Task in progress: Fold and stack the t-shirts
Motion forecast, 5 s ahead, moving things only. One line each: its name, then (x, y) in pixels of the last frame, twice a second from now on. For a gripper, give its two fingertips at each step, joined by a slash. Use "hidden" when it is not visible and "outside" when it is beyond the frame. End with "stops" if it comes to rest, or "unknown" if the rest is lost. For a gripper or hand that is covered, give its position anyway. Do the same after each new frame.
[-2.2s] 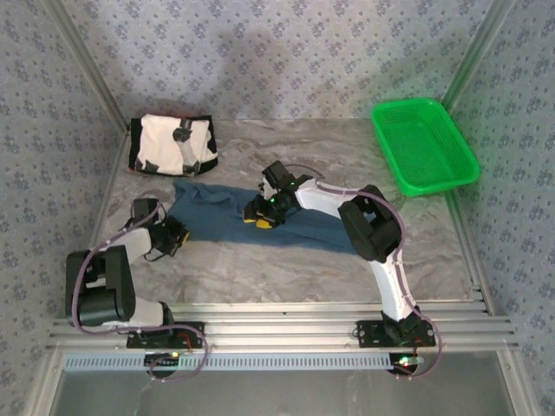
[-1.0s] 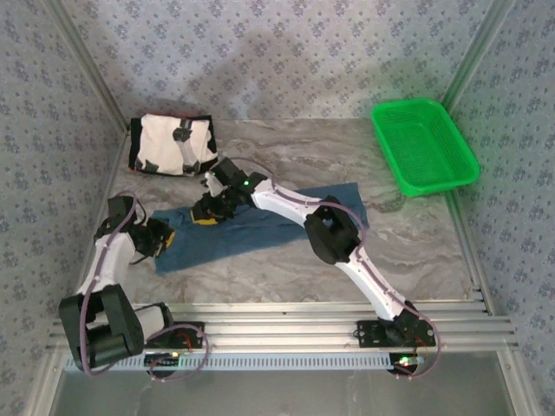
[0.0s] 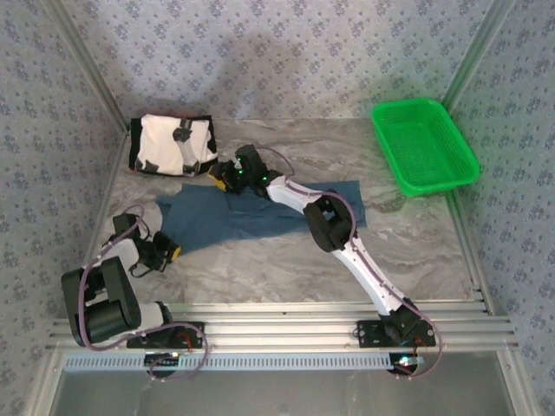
robot's left gripper: (178, 253)/(179, 252) (173, 259)/(174, 257) (217, 227)/(218, 225) (226, 237)/(227, 236) (226, 238)/(228, 237) (229, 237)/(230, 236) (230, 237)/(231, 236) (229, 237)/(230, 236) (229, 239)/(230, 238) (229, 239)/(230, 238) (224, 245)/(226, 244)
robot's right gripper: (210, 174)/(216, 181) (241, 172)/(252, 181) (275, 223)/(287, 233) (275, 211)/(285, 221) (287, 189)/(297, 201) (300, 166)/(309, 179) (324, 196)/(331, 208) (328, 192)/(332, 202) (335, 187)/(336, 188) (329, 169)/(331, 174) (337, 167)/(342, 177)

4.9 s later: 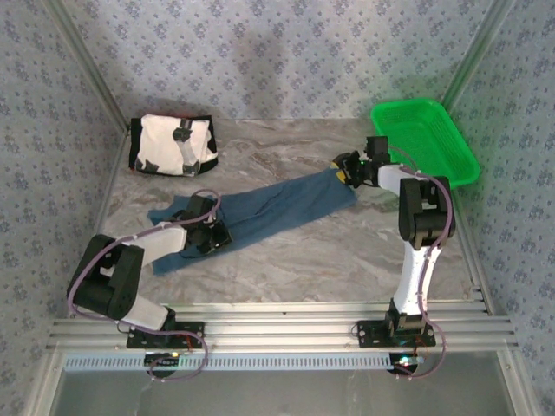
robot's left gripper: (227, 242)/(228, 241) (222, 246)/(225, 245) (210, 221)/(214, 218) (206, 229)/(210, 226) (205, 230)/(208, 227) (204, 229)/(207, 226) (205, 215)/(209, 212) (204, 215)/(208, 213) (198, 221)/(202, 219) stops
robot's right gripper: (334, 163)/(338, 173) (338, 192)/(344, 200) (333, 175)/(340, 179) (333, 182)/(340, 183) (335, 186)/(339, 187) (334, 190)/(346, 191) (335, 191)/(345, 191) (338, 191)/(340, 191) (345, 196)/(345, 196) (351, 203)/(351, 203) (352, 201)/(359, 202)

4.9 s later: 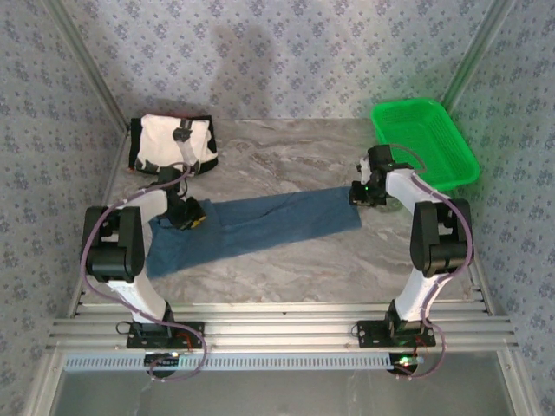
blue t-shirt: (249, 228) (249, 228) (249, 228) (249, 228) (249, 228) (250, 228) (251, 229) (252, 229) (259, 225) (278, 216) (298, 207)
robot's left gripper: (199, 222)/(202, 218) (223, 187)/(227, 184) (238, 195)/(242, 192) (238, 194)/(242, 191) (238, 194)/(241, 192) (238, 194)/(242, 192) (224, 180)/(234, 173) (193, 234)/(201, 228) (181, 246)/(188, 240) (224, 188)/(231, 184) (271, 146)/(277, 141)
robot's right gripper: (353, 201)/(358, 202) (347, 204)/(355, 204) (343, 201)/(349, 201) (347, 202)/(347, 202) (355, 211)/(355, 211) (357, 214)/(360, 214) (347, 202)/(361, 205) (333, 205)/(345, 210) (341, 205)/(355, 212) (345, 245)/(360, 253) (305, 265)/(320, 273)

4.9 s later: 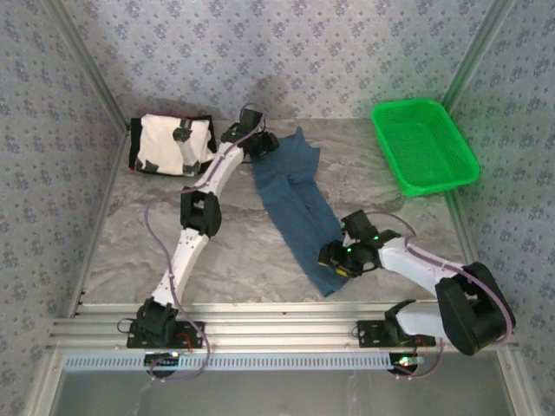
blue t-shirt: (302, 206) (289, 207) (277, 209) (274, 209) (274, 209) (274, 209) (273, 209) (273, 207) (271, 200) (270, 189) (270, 179)
robot's left gripper: (267, 151)/(274, 146) (269, 141)/(274, 135) (248, 132)/(257, 120) (229, 176)/(246, 167) (232, 277)/(245, 269) (244, 289)/(256, 282) (251, 290)/(255, 288) (248, 286)/(248, 286) (242, 256)/(242, 256) (238, 193)/(238, 193) (245, 182)/(247, 179)
robot's right gripper: (321, 262)/(336, 270) (269, 271)/(284, 279) (235, 256)/(257, 268) (292, 277)/(312, 280) (295, 289)/(309, 290) (292, 288)/(305, 289) (296, 289)/(300, 290) (298, 289)/(298, 290) (295, 249)/(295, 249) (294, 195)/(295, 195) (295, 184)/(300, 188)

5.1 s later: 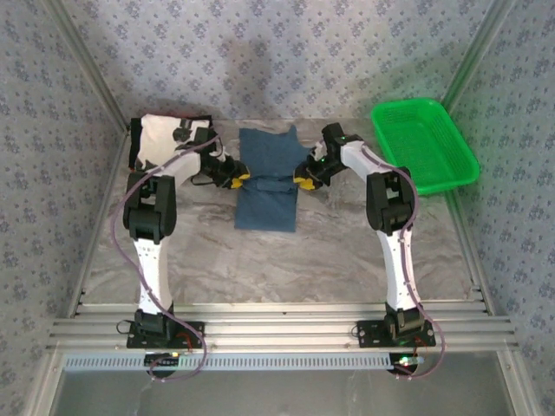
blue t-shirt: (270, 179) (270, 179) (270, 179) (270, 179) (270, 179) (270, 179) (270, 179) (271, 197) (274, 232) (276, 230) (277, 221)
robot's left gripper: (243, 182)/(248, 177) (222, 168)/(229, 159) (250, 203)/(251, 202) (251, 169)/(256, 163) (231, 198)/(243, 186) (240, 229)/(249, 218) (245, 224)/(249, 219) (246, 237)/(246, 237) (240, 275)/(240, 275) (244, 215)/(244, 215) (253, 197)/(253, 197)
robot's right gripper: (295, 180)/(302, 185) (300, 168)/(303, 171) (282, 202)/(283, 202) (289, 163)/(292, 165) (288, 198)/(301, 207) (283, 223)/(294, 231) (285, 224)/(290, 228) (290, 242)/(290, 242) (291, 284)/(292, 284) (297, 224)/(297, 225) (302, 206)/(303, 207)

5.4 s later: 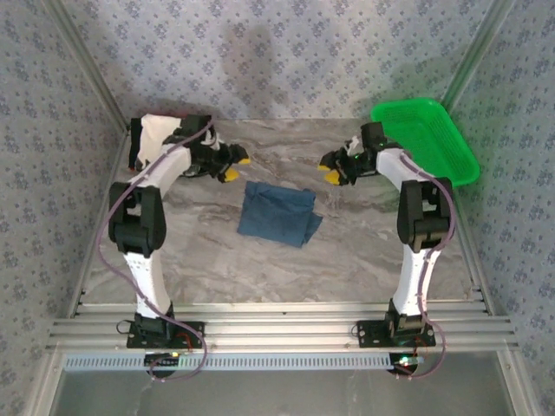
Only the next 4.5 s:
blue t-shirt: (277, 214) (277, 214) (277, 214) (278, 214) (277, 215) (273, 212) (265, 207) (258, 203) stops
robot's left gripper: (238, 174)/(248, 162) (240, 200)/(249, 191) (248, 183)/(260, 175) (256, 187)/(268, 183) (265, 188)/(265, 188) (247, 171)/(247, 171) (234, 173)/(234, 173) (223, 188)/(225, 186) (207, 169)/(220, 159) (236, 190)/(237, 189)
robot's right gripper: (318, 168)/(324, 178) (299, 198)/(301, 199) (299, 194)/(305, 199) (303, 193)/(309, 198) (303, 196)/(309, 201) (300, 189)/(306, 193) (291, 181)/(296, 186) (273, 180)/(279, 184) (264, 168)/(268, 173) (261, 167)/(264, 171)

